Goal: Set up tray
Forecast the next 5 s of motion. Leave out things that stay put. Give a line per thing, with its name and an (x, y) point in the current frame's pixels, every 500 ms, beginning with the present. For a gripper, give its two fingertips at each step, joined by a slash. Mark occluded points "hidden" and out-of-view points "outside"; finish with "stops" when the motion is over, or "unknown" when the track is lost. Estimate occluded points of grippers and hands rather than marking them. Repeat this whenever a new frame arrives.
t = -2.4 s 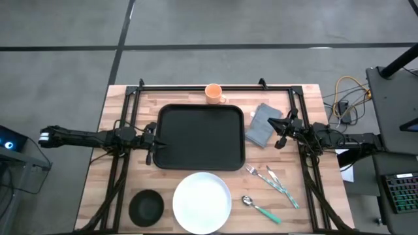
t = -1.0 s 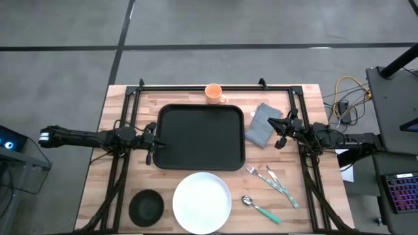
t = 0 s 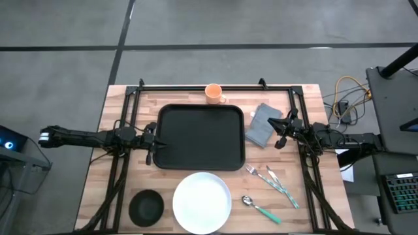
robot's right gripper: (268, 120)/(268, 119) (268, 120)/(268, 119) (268, 120)/(268, 119) (268, 120)/(268, 119) (268, 120)/(268, 119) (268, 119)/(269, 118) (271, 116)/(271, 115) (287, 105)/(288, 104) (279, 95)/(280, 94) (257, 83)/(257, 82) (241, 84)/(242, 83)

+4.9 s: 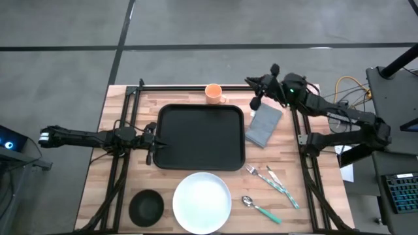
robot's right gripper: (244, 81)/(244, 80) (233, 88)/(233, 88) (225, 86)/(225, 85) (226, 89)/(227, 88) (226, 93)/(229, 86) (226, 95)/(230, 87) (222, 98)/(225, 90) (219, 100)/(222, 93) (221, 97)/(223, 93) (222, 97)/(223, 96) (220, 98)/(221, 97)

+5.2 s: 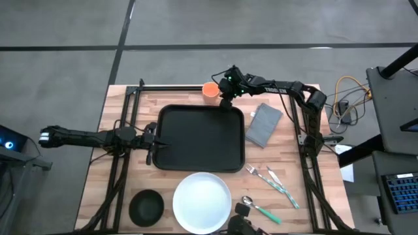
orange mug: (212, 93) (204, 93) (193, 97) (181, 102) (172, 108) (170, 109) stops
robot's right gripper: (219, 95)/(220, 94) (212, 96)/(212, 95) (205, 98)/(205, 97) (191, 105)/(191, 104) (183, 108)/(183, 107) (180, 110)/(180, 108) (180, 109)/(180, 108) (178, 111)/(178, 108) (178, 112)/(178, 106) (174, 111)/(175, 104) (180, 111)/(181, 103)

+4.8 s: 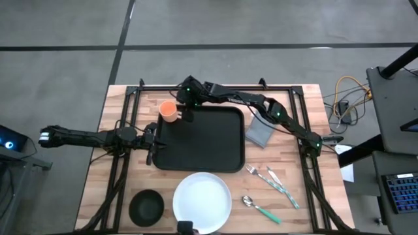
robot's right gripper: (178, 110)/(179, 102) (181, 111)/(182, 103) (178, 123)/(177, 115) (185, 131)/(184, 124) (188, 149)/(185, 141) (202, 162)/(197, 154) (233, 151)/(232, 141) (250, 155)/(250, 146) (262, 153)/(263, 144) (263, 151)/(264, 143) (264, 145)/(265, 139)

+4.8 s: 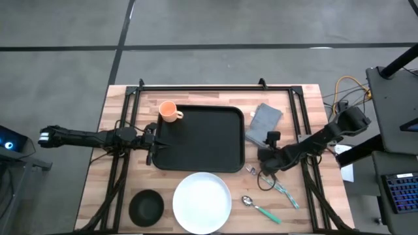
gray cloth napkin: (263, 125) (263, 120) (263, 119) (261, 112) (255, 106) (237, 108) (227, 111) (224, 115) (224, 119) (224, 123) (224, 128)
robot's right gripper: (263, 148)/(264, 141) (265, 141)/(265, 141) (260, 135)/(260, 135) (265, 118)/(265, 118) (253, 103)/(253, 103) (231, 108)/(231, 108) (219, 120)/(219, 120) (223, 127)/(223, 127) (223, 134)/(223, 134) (225, 139)/(225, 139) (227, 143)/(227, 143)

